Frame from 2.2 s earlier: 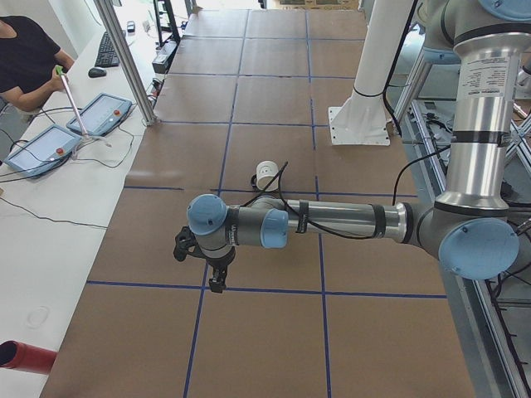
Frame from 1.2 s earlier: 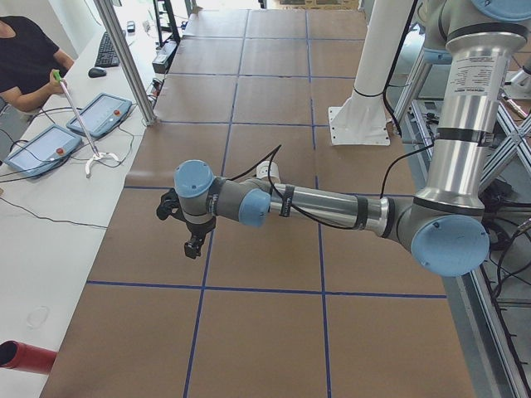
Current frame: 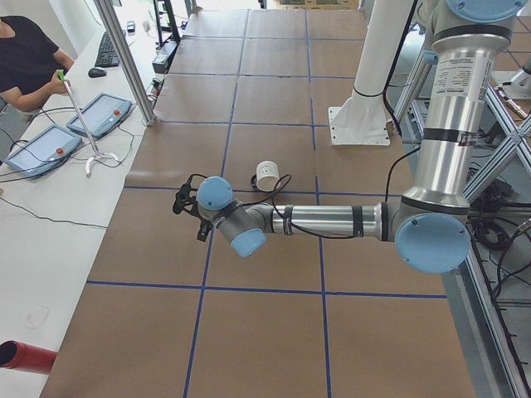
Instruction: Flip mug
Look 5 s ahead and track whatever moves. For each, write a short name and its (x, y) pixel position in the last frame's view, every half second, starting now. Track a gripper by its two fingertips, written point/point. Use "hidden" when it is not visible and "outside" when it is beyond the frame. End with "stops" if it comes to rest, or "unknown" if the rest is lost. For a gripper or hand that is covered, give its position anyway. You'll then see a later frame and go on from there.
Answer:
white mug with black handle: (266, 176) (266, 176) (266, 176) (266, 176) (266, 176) (266, 176) (266, 175) (269, 172) (279, 161) (267, 139) (255, 123)
robot's left gripper: (208, 231)/(216, 206) (232, 218)/(233, 193) (247, 202)/(244, 178) (256, 189)/(251, 167) (262, 180)/(257, 160) (264, 180)/(258, 160) (266, 178)/(261, 160) (264, 168)/(263, 165) (276, 155)/(275, 154) (266, 137)/(265, 136) (251, 115)/(250, 114)

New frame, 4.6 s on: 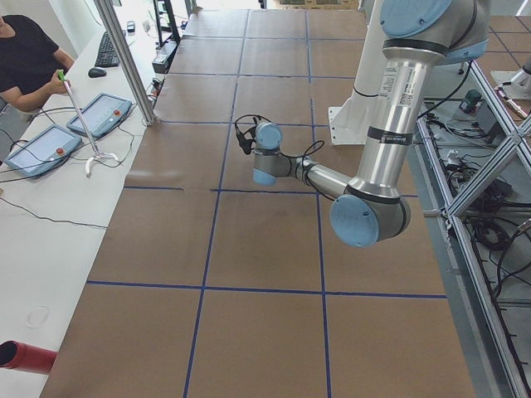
white mug with black handle: (263, 133) (253, 120) (244, 109) (246, 108) (248, 108) (250, 112) (251, 115) stops
robot's left gripper: (261, 132)/(261, 130) (248, 111)/(248, 110) (244, 102)/(244, 101) (245, 100)/(245, 99) (250, 105)/(250, 104) (252, 109)/(252, 109) (252, 111)/(253, 110) (254, 112)/(254, 111) (255, 115)/(257, 109) (254, 113)/(258, 102) (249, 99)/(254, 88)

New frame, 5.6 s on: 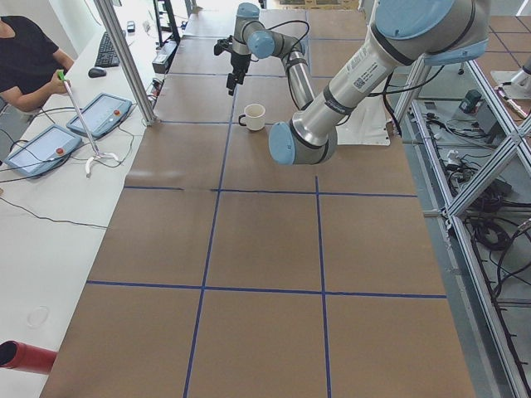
robot's left gripper: (230, 97)/(239, 87) (217, 119)/(228, 108) (203, 148)/(215, 135) (194, 193)/(209, 175) (208, 247)/(219, 223) (217, 282)/(223, 254) (220, 290)/(226, 261) (222, 286)/(230, 257) stops

